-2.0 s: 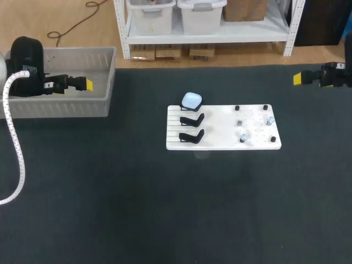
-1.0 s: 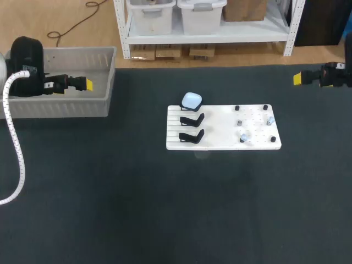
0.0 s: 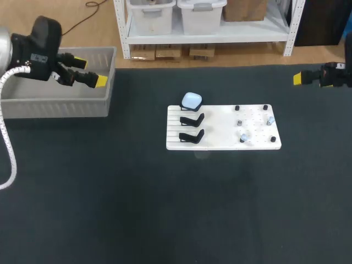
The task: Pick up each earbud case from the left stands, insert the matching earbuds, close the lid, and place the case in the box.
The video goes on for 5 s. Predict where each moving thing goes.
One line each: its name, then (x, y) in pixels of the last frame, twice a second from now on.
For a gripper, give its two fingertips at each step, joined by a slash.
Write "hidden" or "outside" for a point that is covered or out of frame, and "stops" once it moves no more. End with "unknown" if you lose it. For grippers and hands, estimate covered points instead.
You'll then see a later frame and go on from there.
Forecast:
robot's left gripper: (86, 65)/(104, 81) (113, 65)/(119, 89) (135, 76)/(135, 101) (145, 81)/(144, 104) (157, 87)/(154, 110) (166, 92)/(164, 113) (174, 91)/(173, 108) (180, 94)/(179, 105) (184, 95)/(183, 108) (187, 96)/(187, 106) (189, 96)/(189, 106)

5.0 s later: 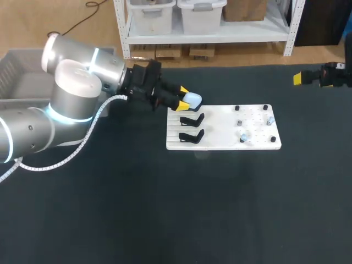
light blue earbud case: (192, 101) (192, 101) (192, 101) (192, 101) (190, 94) (182, 81) (177, 76) (175, 79) (176, 83) (177, 88) (178, 90)
robot's left gripper: (189, 96)/(189, 106) (190, 97)/(190, 106) (191, 98)/(190, 106) (191, 100)/(190, 106) (190, 96)/(190, 102) (180, 76)/(180, 82) (175, 77)/(174, 83) (174, 77)/(174, 83) (177, 86)/(177, 92) (180, 90)/(179, 96) (179, 89)/(178, 95)
robot's right gripper: (296, 82)/(320, 84) (296, 82)/(320, 84) (296, 82)/(320, 84) (296, 82)/(320, 84) (296, 82)/(320, 84) (296, 82)/(320, 84) (296, 82)/(320, 84) (296, 82)/(320, 84) (269, 86)/(292, 81) (238, 101)/(259, 94) (219, 107)/(241, 99)

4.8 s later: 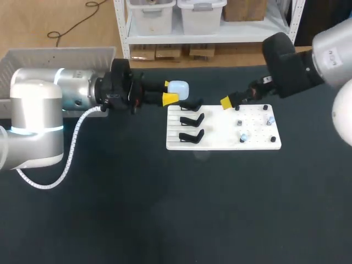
light blue earbud case: (178, 90) (178, 90) (178, 90) (178, 90) (178, 90) (178, 89) (178, 86) (174, 83) stops
robot's left gripper: (179, 90)/(178, 96) (178, 89)/(177, 95) (178, 89)/(177, 95) (178, 89)/(177, 95) (178, 89)/(177, 95) (178, 88)/(177, 94) (178, 87)/(177, 93) (174, 84)/(173, 91) stops
robot's right gripper: (225, 106)/(246, 98) (207, 107)/(229, 98) (185, 99)/(209, 90) (181, 96)/(205, 88) (179, 94)/(203, 87) (179, 92)/(203, 84) (184, 75)/(208, 66) (219, 75)/(246, 62) (257, 110)/(285, 93) (263, 124)/(289, 105) (263, 129)/(286, 111)

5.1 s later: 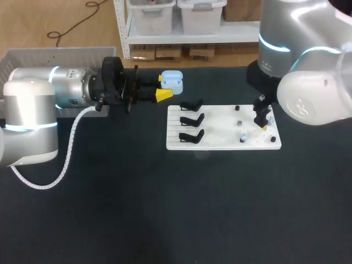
light blue earbud: (271, 120) hidden (271, 120) (271, 120) (271, 120) (271, 120) (271, 120) (267, 111) (250, 94) (231, 85) (222, 81)
robot's right gripper: (264, 128)/(285, 112) (270, 123)/(281, 115) (270, 124)/(279, 117) (271, 124)/(278, 117) (271, 125)/(278, 118) (270, 125)/(277, 119) (271, 123)/(275, 120) (268, 115)/(273, 112) (249, 93)/(255, 91) (230, 89)/(237, 87) (218, 81)/(225, 80)

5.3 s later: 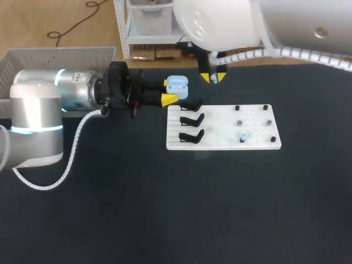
light blue earbud: (214, 78) (207, 79) (200, 79) (189, 80) (180, 82) (178, 82) (178, 83) (179, 84) (180, 85) (182, 87) (183, 88)
robot's right gripper: (212, 80)/(219, 80) (204, 82)/(211, 82) (199, 82)/(206, 83) (188, 83)/(194, 84) (180, 84)/(186, 85) (178, 83)/(184, 84) (178, 84)/(184, 85) (179, 85)/(185, 87) (180, 86)/(186, 87) (175, 85)/(187, 88) (175, 85)/(206, 89)

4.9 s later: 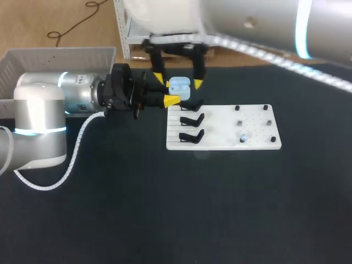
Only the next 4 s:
robot's right gripper: (168, 83)/(199, 88) (204, 100)/(226, 103) (231, 120)/(254, 127) (236, 132)/(250, 139) (240, 138)/(252, 144) (242, 138)/(252, 143) (241, 138)/(249, 141) (242, 139)/(248, 141) (241, 136)/(247, 138)

